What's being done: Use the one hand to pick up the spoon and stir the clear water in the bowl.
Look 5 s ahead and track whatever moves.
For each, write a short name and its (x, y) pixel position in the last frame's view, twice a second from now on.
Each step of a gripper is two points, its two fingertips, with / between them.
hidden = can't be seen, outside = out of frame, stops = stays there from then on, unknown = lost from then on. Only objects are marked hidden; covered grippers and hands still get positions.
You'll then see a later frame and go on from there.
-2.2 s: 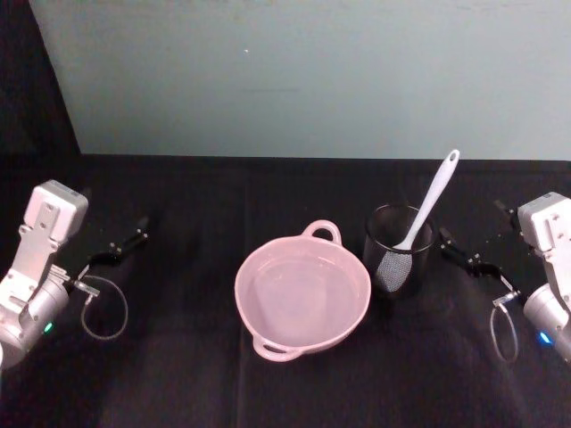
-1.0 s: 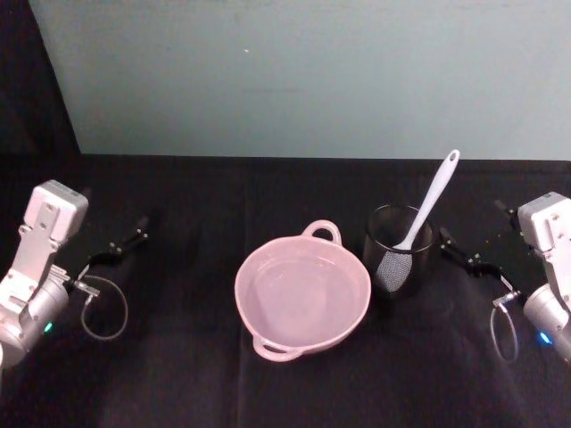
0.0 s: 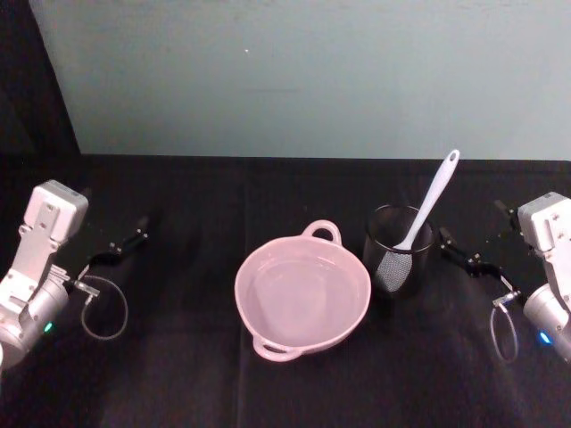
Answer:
white silicone spatula spoon: (417, 225) (417, 225) (417, 225) (417, 225) (417, 225) (417, 225) (417, 225) (417, 225) (416, 222) (416, 216) (415, 209)
robot's right gripper: (445, 236)/(496, 209) (445, 236)/(496, 209) (445, 236)/(496, 209) (445, 236)/(496, 209) (475, 228)/(530, 211) (454, 202)/(495, 202) (442, 178)/(465, 195) (430, 166)/(453, 178) (429, 161)/(450, 171) (433, 162)/(443, 167) (439, 161)/(443, 161)

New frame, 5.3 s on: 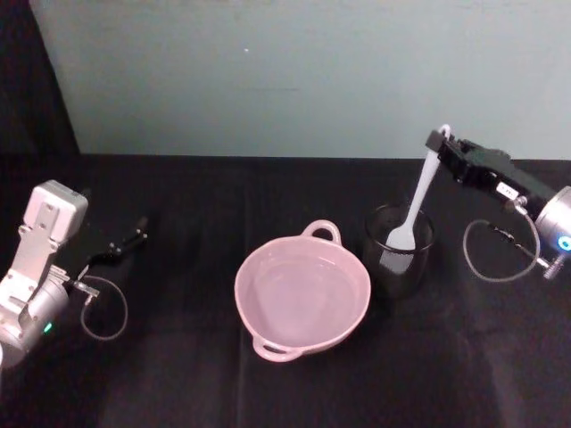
white silicone spatula spoon: (415, 205) (419, 160) (421, 154) (403, 152) (319, 209) (296, 222) (290, 223) (306, 230) (282, 249) (278, 233) (300, 226)
robot's right gripper: (432, 143)/(437, 142) (425, 95)/(430, 92) (426, 90)/(432, 86) (406, 89)/(412, 86) (303, 148)/(307, 143) (269, 204)/(274, 199) (268, 179)/(273, 174) (311, 168)/(316, 163) (264, 205)/(268, 199) (252, 179)/(256, 174) (312, 164)/(317, 160)

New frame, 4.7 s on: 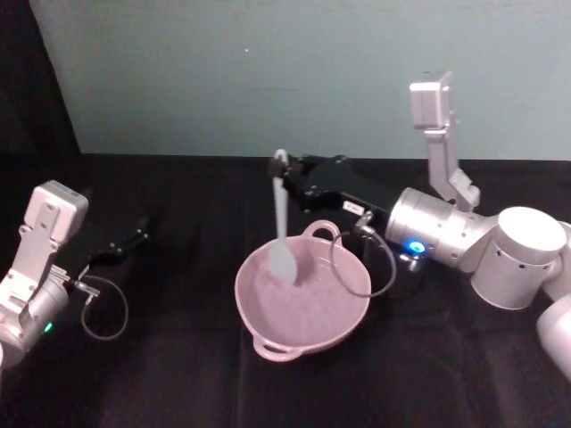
white silicone spatula spoon: (281, 222) (312, 229) (292, 242) (268, 235) (294, 228) (319, 236) (275, 249) (264, 237) (271, 243) (277, 249) (292, 244)
robot's right gripper: (274, 168)/(278, 164) (321, 169)/(326, 165) (277, 198)/(282, 193) (244, 186)/(249, 181) (298, 169)/(303, 165) (309, 182)/(315, 178) (256, 197)/(261, 192) (256, 175)/(261, 171) (312, 164)/(317, 160) (276, 193)/(281, 189) (238, 193)/(243, 188)

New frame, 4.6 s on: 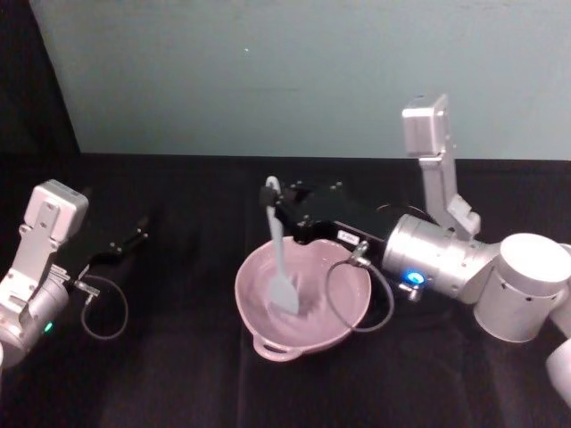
white silicone spatula spoon: (278, 251) (296, 243) (313, 235) (323, 234) (292, 237) (278, 234) (316, 220) (308, 234) (267, 238) (292, 217) (296, 234)
robot's right gripper: (262, 197)/(267, 193) (238, 189)/(243, 184) (294, 166)/(299, 162) (311, 178)/(316, 174) (258, 199)/(263, 194) (261, 179)/(266, 175) (320, 160)/(325, 157) (297, 181)/(302, 177) (246, 189)/(251, 184) (279, 159)/(284, 155) (312, 168)/(318, 164)

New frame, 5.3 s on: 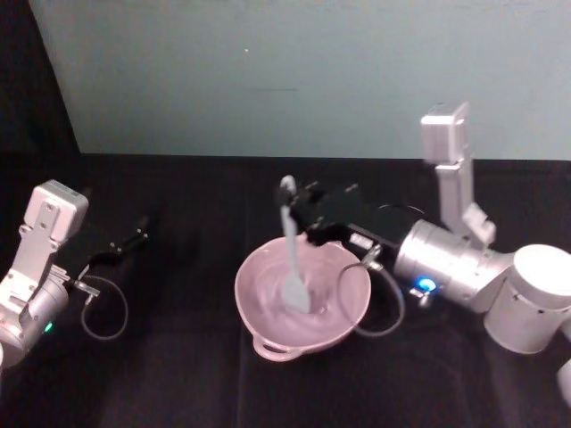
white silicone spatula spoon: (292, 250) (255, 242) (311, 179) (367, 141) (406, 153) (413, 186) (411, 206) (412, 216) (412, 221) (414, 225) (416, 226)
robot's right gripper: (285, 193)/(290, 189) (240, 186)/(245, 181) (291, 104)/(297, 99) (381, 70)/(387, 66) (419, 84)/(425, 81) (426, 124)/(431, 123) (431, 145)/(435, 145) (434, 155)/(438, 155) (432, 160)/(435, 161) (428, 161)/(441, 162) (423, 178)/(453, 178)

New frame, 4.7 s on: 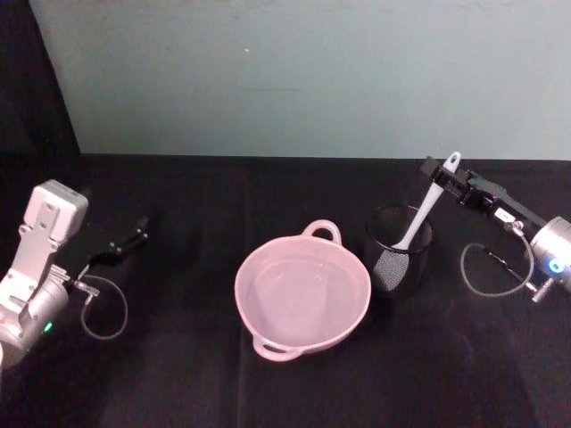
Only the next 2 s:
robot's right gripper: (426, 168)/(446, 170) (425, 187)/(462, 183) (480, 211)/(528, 193) (473, 218)/(521, 197) (463, 234)/(509, 212)

